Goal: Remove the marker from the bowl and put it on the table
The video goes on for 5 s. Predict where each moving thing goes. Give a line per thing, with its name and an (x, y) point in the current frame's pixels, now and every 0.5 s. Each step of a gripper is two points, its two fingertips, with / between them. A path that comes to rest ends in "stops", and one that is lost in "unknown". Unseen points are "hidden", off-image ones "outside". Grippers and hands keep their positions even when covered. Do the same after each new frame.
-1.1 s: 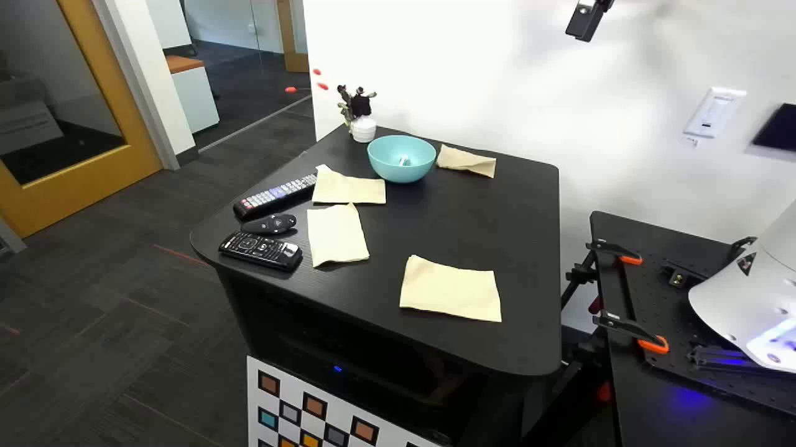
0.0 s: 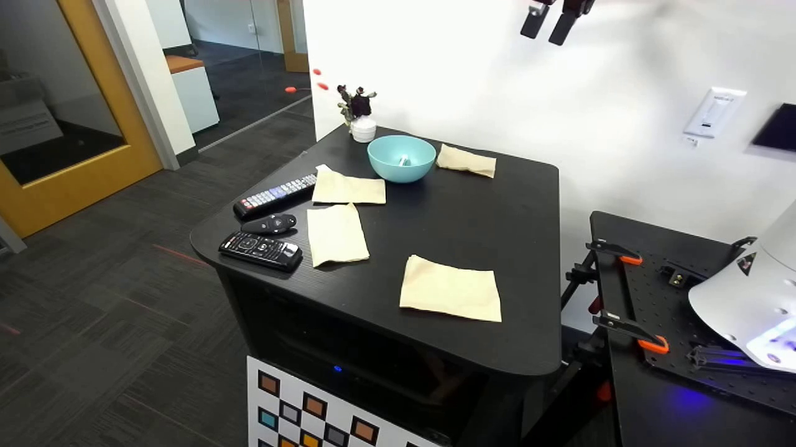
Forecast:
gripper: (553, 42)/(530, 35) (510, 59)/(470, 52) (481, 75)/(439, 68) (461, 88)/(422, 81) (449, 102)/(412, 96) (449, 103)/(412, 97) (441, 120)/(405, 115) (436, 139)/(402, 132) (434, 150)/(401, 144) (424, 157)/(391, 151) (418, 162)/(385, 157)

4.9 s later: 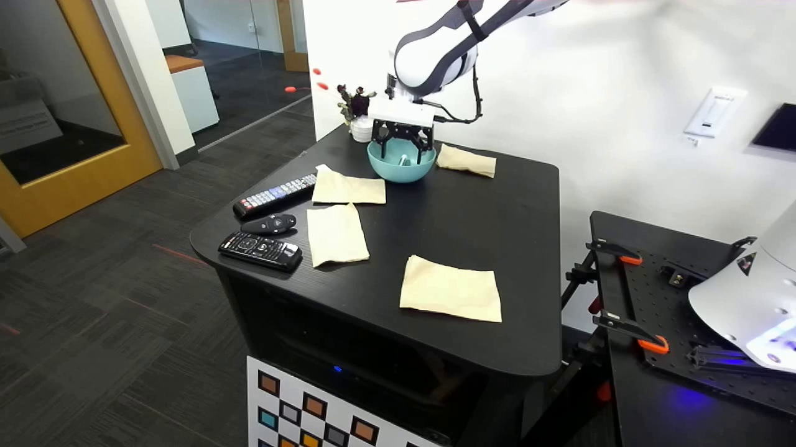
white marker with green cap: (404, 161) (404, 161) (402, 161) (398, 155) (394, 124) (412, 115) (432, 143) (428, 184) (415, 205) (401, 226) (400, 229)
gripper: (418, 162)/(386, 156) (415, 167)/(388, 164) (406, 170)/(398, 169) (403, 163)/(396, 163) (398, 129)/(390, 127) (415, 121)/(407, 120) (435, 150)/(426, 149) (434, 188)/(424, 186) (426, 217)/(417, 214) (409, 228)/(401, 225) (408, 230)/(386, 222)

